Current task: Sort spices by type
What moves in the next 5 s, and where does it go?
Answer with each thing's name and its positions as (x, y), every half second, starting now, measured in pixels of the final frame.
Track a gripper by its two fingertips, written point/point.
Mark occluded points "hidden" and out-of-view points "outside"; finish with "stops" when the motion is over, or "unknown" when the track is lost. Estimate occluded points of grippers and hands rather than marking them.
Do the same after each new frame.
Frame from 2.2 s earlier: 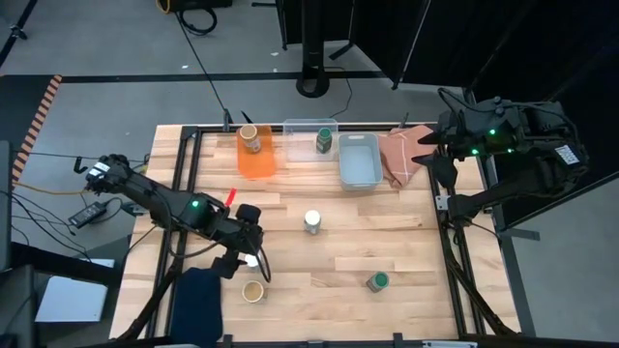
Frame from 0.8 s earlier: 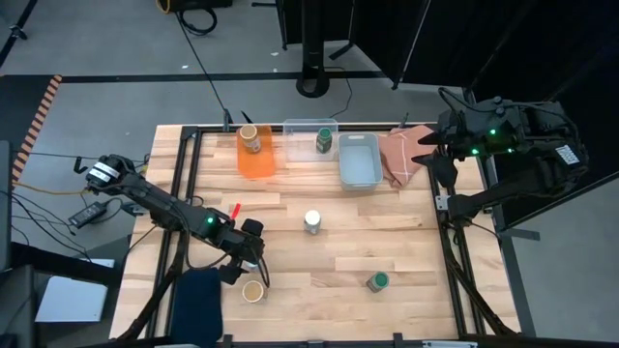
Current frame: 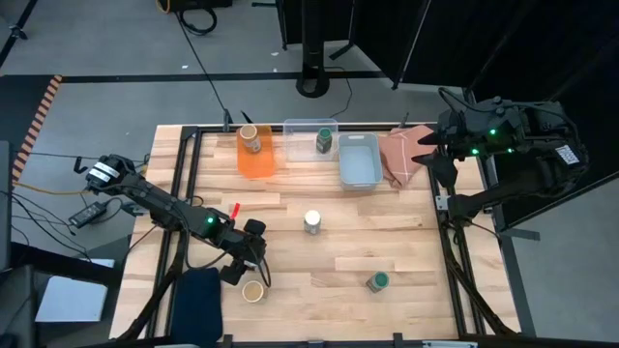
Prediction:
white-capped spice jar: (252, 263) (252, 263) (253, 262) (257, 251) (261, 239) (276, 210) (292, 184) (311, 170) (321, 159) (332, 149) (342, 139)
robot's left gripper: (262, 255)/(256, 269) (262, 255)/(256, 268) (263, 252)/(258, 265) (263, 242)/(259, 256) (267, 228)/(263, 242) (284, 193)/(284, 208) (298, 165)/(302, 179) (312, 157)/(317, 170) (329, 146)/(334, 159) (348, 141)/(353, 154) (347, 127)/(352, 138)

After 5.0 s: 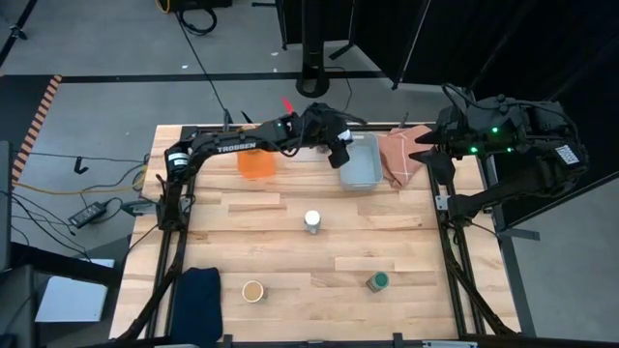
white-capped spice jar: (342, 139) (347, 137) (352, 135) (360, 136) (360, 140) (357, 143) (354, 144) (353, 145) (353, 145) (352, 146) hidden
robot's left gripper: (347, 127)/(352, 138) (350, 123)/(356, 134) (357, 125)/(363, 134) (367, 127)/(371, 137) (362, 131)/(366, 141) (356, 139)/(359, 149) (352, 134)/(355, 144) (355, 136)/(358, 145) (355, 136)/(358, 146) (355, 134)/(358, 149) (355, 130)/(359, 147)

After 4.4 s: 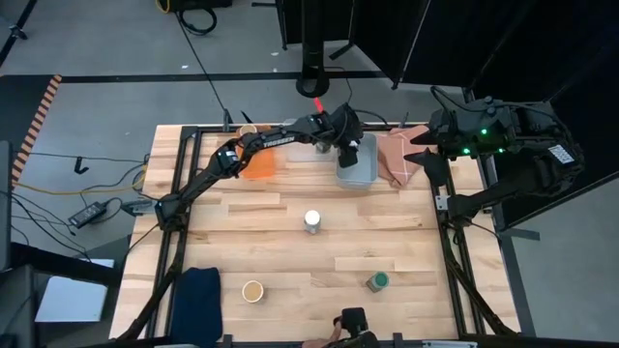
robot's left gripper: (355, 136)/(358, 149) (355, 130)/(359, 147) (356, 127)/(361, 144) (361, 119)/(367, 137) (358, 158)/(357, 176) (354, 193)/(348, 211) (356, 180)/(355, 196) (365, 172)/(365, 189) (350, 171)/(345, 189) (286, 203)/(279, 222) (251, 238)/(250, 259)

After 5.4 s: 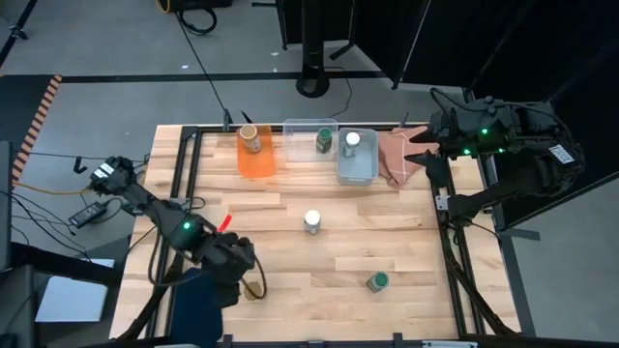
robot's left gripper: (241, 271)/(241, 293) (250, 285)/(248, 308) (253, 275)/(250, 303) (256, 276)/(254, 303) (259, 274)/(258, 302) (258, 279)/(256, 306) (258, 280)/(256, 307) (258, 281)/(255, 308) (258, 282)/(256, 304) (260, 282)/(258, 301) (260, 278)/(258, 297)

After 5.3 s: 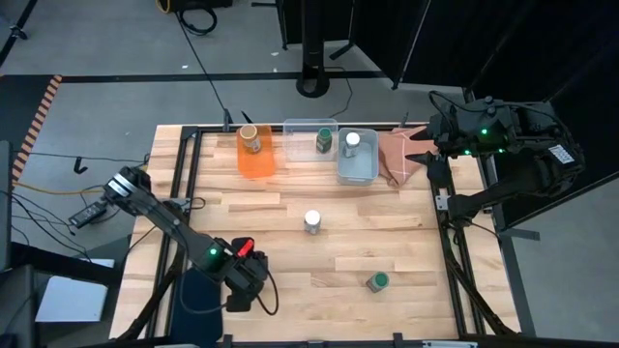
robot's left gripper: (255, 270)/(254, 289) (250, 251)/(250, 270) (253, 215)/(258, 232) (254, 178)/(264, 192) (249, 147)/(263, 157) (241, 136)/(257, 141) (246, 140)/(262, 145) (249, 146)/(264, 149) stops

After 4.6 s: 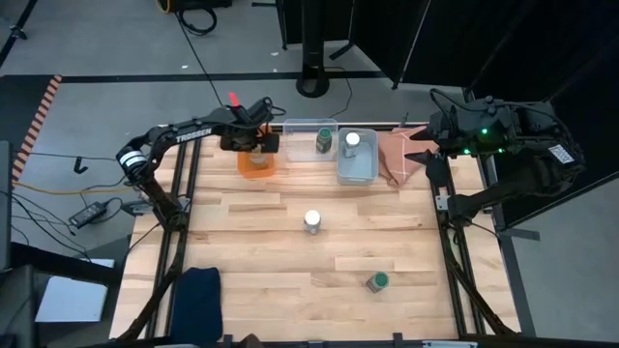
robot's left gripper: (251, 148)/(266, 149) (251, 147)/(268, 149) (250, 148)/(268, 152) (246, 147)/(264, 151) (261, 159)/(273, 169) (283, 184)/(287, 201) stops
robot's right gripper: (405, 157)/(410, 139) (405, 156)/(410, 139) (405, 156)/(410, 139) (405, 156)/(410, 139) (405, 156)/(410, 139) (389, 180)/(393, 163) (377, 249)/(373, 231) (386, 286)/(374, 261) (385, 291)/(373, 266) (384, 293)/(373, 270) (381, 290)/(374, 272)

